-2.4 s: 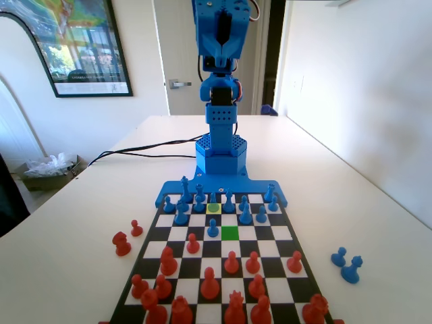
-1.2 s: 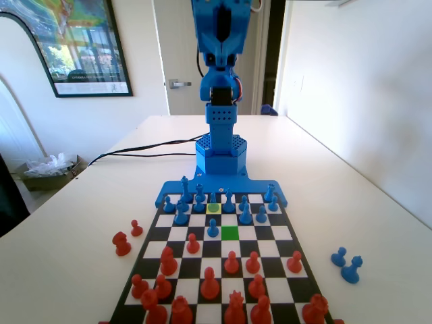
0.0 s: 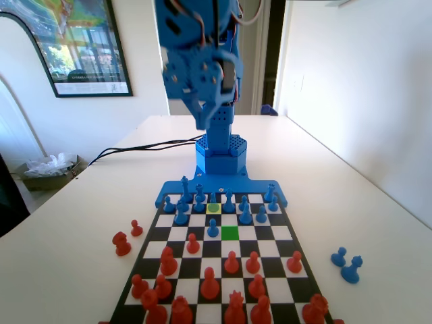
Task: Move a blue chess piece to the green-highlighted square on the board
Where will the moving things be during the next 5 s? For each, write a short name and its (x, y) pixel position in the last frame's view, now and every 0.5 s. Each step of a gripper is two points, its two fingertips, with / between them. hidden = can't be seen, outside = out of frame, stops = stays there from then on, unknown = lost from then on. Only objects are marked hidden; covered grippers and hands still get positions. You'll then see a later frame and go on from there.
gripper: (208, 150)/(208, 150) (210, 170)/(209, 171) (208, 186)/(206, 189) (214, 195)/(212, 197) (214, 197)/(212, 200) (214, 202)/(212, 206) (213, 206)/(211, 210) (217, 205)/(215, 209) (217, 206)/(215, 210) (217, 208)/(215, 212) (215, 214)/(213, 218)

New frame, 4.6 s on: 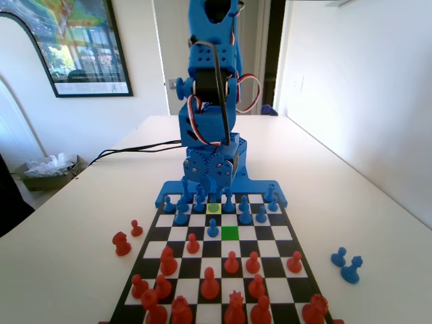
blue chess knight: (213, 204) (213, 204) (213, 204) (213, 204) (213, 204) (213, 201) (219, 203) (227, 212) (230, 222) (229, 227) (229, 228)
gripper: (217, 209)/(215, 214) (214, 213)/(212, 217) (216, 214)/(214, 218) (216, 213)/(215, 216) (216, 213)/(216, 214) (215, 207)/(215, 208) (225, 211)/(224, 212) (234, 225)/(233, 227) (235, 231)/(235, 233) (233, 237)/(232, 239) (233, 238)/(232, 239)

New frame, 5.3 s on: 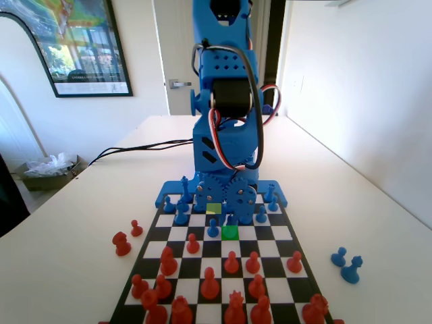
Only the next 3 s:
gripper: (233, 242)/(232, 247) (230, 241)/(229, 248) (235, 236)/(232, 248) (236, 219)/(234, 224) (231, 166)/(231, 166) (223, 118)/(223, 118) (218, 102)/(218, 102)

